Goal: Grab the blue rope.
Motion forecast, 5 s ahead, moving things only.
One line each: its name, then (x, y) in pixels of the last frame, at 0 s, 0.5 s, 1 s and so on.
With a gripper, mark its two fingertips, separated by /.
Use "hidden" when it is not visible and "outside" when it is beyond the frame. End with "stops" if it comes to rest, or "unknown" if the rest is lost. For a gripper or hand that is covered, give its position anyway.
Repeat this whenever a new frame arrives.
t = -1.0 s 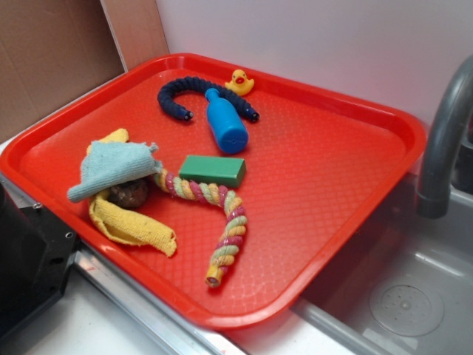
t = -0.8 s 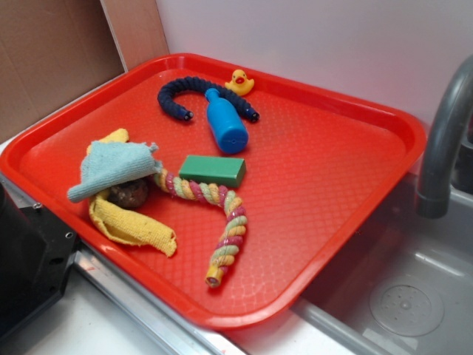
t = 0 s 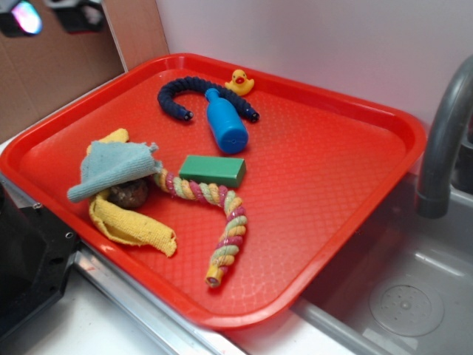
dark blue rope: (201, 89) (201, 89) (201, 89) (197, 92) (194, 94) (192, 95) (192, 95) (193, 95) (195, 95) (187, 99) (182, 99)
black robot gripper: (28, 35)/(74, 32) (97, 64)/(143, 61) (123, 106)/(166, 103) (99, 77)/(132, 77) (75, 49)/(97, 52) (79, 55)/(101, 60) (103, 83)/(132, 92) (126, 106)/(157, 117) (142, 108)/(161, 115) (128, 116)/(145, 120) (120, 116)/(140, 120)

